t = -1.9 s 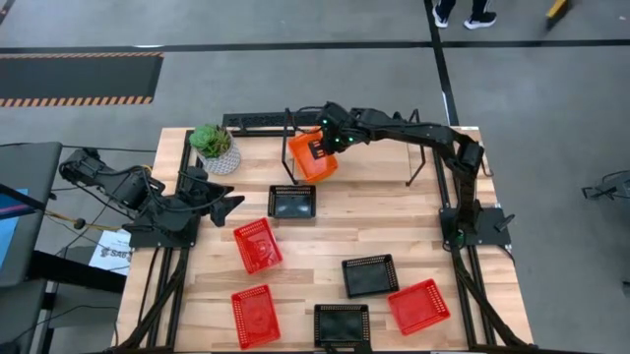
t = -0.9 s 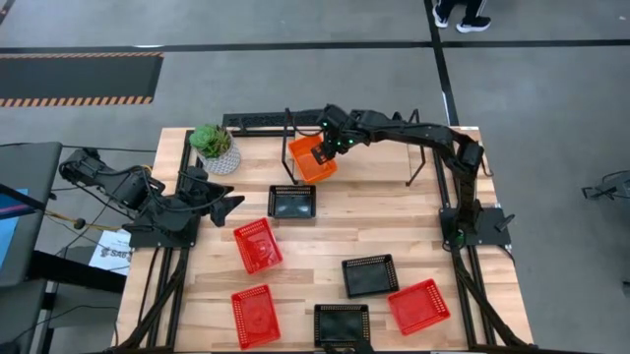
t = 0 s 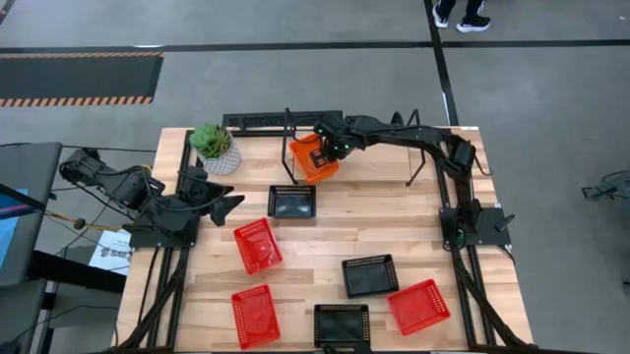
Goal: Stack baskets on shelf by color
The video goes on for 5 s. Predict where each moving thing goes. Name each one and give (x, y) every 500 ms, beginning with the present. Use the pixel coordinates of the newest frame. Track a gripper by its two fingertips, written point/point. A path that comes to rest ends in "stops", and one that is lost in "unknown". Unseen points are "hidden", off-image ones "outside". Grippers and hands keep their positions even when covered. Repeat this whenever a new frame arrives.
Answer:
black basket: (370, 275) (370, 275) (370, 275) (370, 275) (370, 275) (370, 275) (370, 275) (369, 271) (363, 241) (364, 151) (357, 145)
yellow broom: hidden hidden hidden hidden hidden hidden (503, 2) (503, 1) (503, 1) (504, 2) (529, 3)
robot's right gripper: (326, 157)/(330, 155) (327, 154)/(328, 154) (325, 153)/(330, 153) (319, 150)/(331, 150) (355, 165)/(365, 156) (369, 239)/(372, 224) (376, 265)/(378, 252) (377, 262)/(378, 251) (370, 247)/(370, 246) (365, 160)/(366, 159) (366, 160)/(367, 160)

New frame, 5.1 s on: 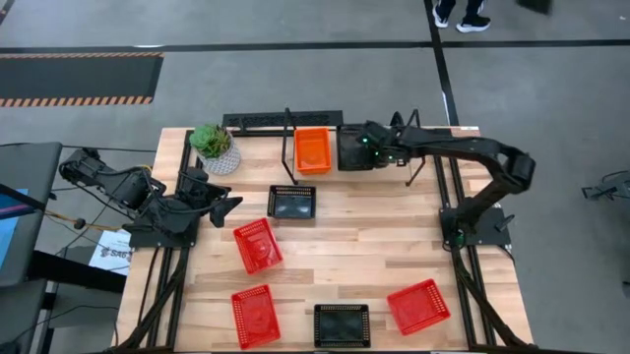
black basket: (291, 202) (291, 202) (291, 202) (291, 202) (295, 203) (305, 206) (314, 210) (319, 211) (315, 215) (322, 198) (338, 167)
yellow broom: (535, 3) (569, 35) (517, 40) (464, 44) (452, 45) (499, 38) (545, 32) (537, 37) (471, 39) (452, 44) (471, 55)
black dustpan: hidden hidden hidden hidden hidden hidden (558, 38) (553, 41) (551, 50) (548, 75) (542, 108)
robot's right gripper: (365, 162)/(366, 162) (366, 161)/(370, 162) (367, 150)/(376, 150) (328, 173)/(335, 168) (305, 211)/(311, 205) (341, 232)/(346, 226) (339, 219)/(343, 212) (332, 210)/(338, 196) (337, 214)/(337, 213) (348, 166)/(349, 165) (371, 151)/(372, 151)

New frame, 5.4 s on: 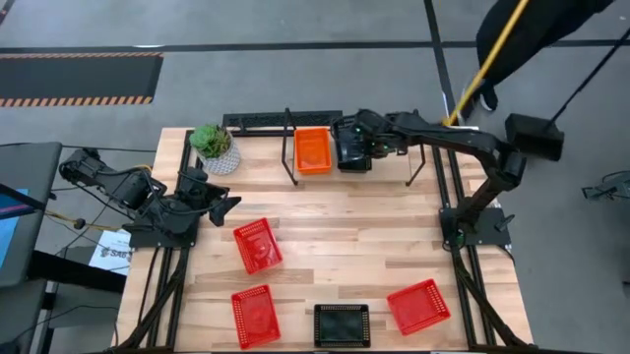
black basket: (342, 325) (342, 325) (342, 325) (342, 325) (342, 325) (342, 324) (346, 296) (353, 185) (355, 134) stops
yellow broom: (487, 64) (532, 133) (577, 202) hidden hidden hidden hidden hidden hidden hidden hidden
black dustpan: (537, 134) (558, 205) (580, 277) hidden hidden hidden hidden hidden hidden hidden hidden
robot's left gripper: (230, 189)/(240, 197) (230, 189)/(240, 197) (230, 189)/(240, 197) (230, 193)/(241, 202) (231, 200)/(240, 209) (227, 205)/(237, 216) (225, 203)/(235, 214) (226, 197)/(237, 207) (232, 187)/(244, 192) (233, 184)/(245, 188) (233, 183)/(245, 186)
robot's right gripper: (367, 153)/(368, 153) (366, 154)/(369, 154) (364, 154)/(371, 153) (361, 192)/(367, 187) (366, 287)/(366, 273) (347, 314)/(348, 297) (349, 297)/(349, 296) (356, 186)/(356, 186) (369, 139)/(371, 139) (363, 142)/(364, 142) (362, 148)/(364, 148)

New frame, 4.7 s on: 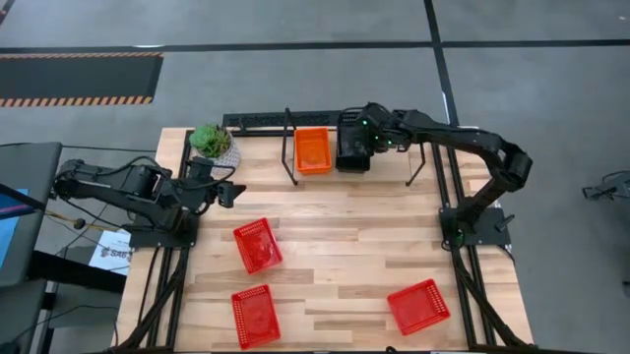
black basket: (355, 136) (353, 139) (352, 144) (352, 148) stops
red basket: (418, 307) (418, 307) (418, 307) (418, 307) (418, 307) (418, 307) (418, 307) (418, 307) (418, 307) (416, 306) (398, 285)
robot's right gripper: (366, 146)/(367, 146) (361, 150)/(363, 150) (362, 152)/(368, 153) (362, 153)/(371, 153) (336, 142)/(342, 141) (333, 148)/(339, 147) (394, 197)/(401, 193) (417, 265)/(421, 250) (416, 288)/(415, 272) (414, 294)/(412, 280) (404, 279)/(404, 279)

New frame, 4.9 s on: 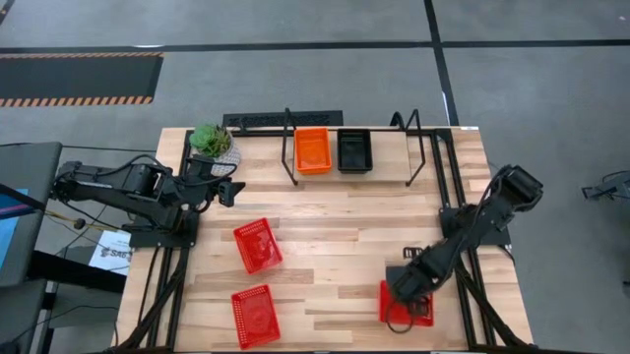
red basket: (407, 303) (374, 211) (387, 129) (384, 132) (391, 131) (389, 139) (387, 143) (386, 146) stops
robot's right gripper: (410, 286)/(410, 285) (378, 199)/(378, 199) (395, 133)/(395, 133) (395, 140)/(395, 140) (403, 136)/(403, 136) (403, 142)/(403, 142) (399, 147)/(400, 147) (398, 148)/(399, 148) (396, 149)/(402, 148) (398, 128)/(407, 128) (350, 154)/(356, 150)

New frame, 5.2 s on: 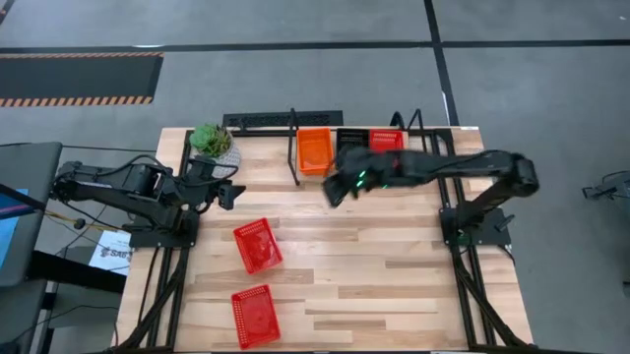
red basket: (258, 245) (259, 244) (259, 244) (272, 229) (303, 192) (344, 155) (379, 132) (382, 132) (383, 138) (384, 144) (385, 148)
robot's right gripper: (323, 184)/(328, 179) (290, 234)/(297, 225) (268, 246)/(276, 237) (277, 250)/(282, 243) (290, 224)/(290, 224) (373, 140)/(373, 140) (392, 142)/(392, 142) (398, 139)/(398, 139) (401, 148)/(401, 148) stops

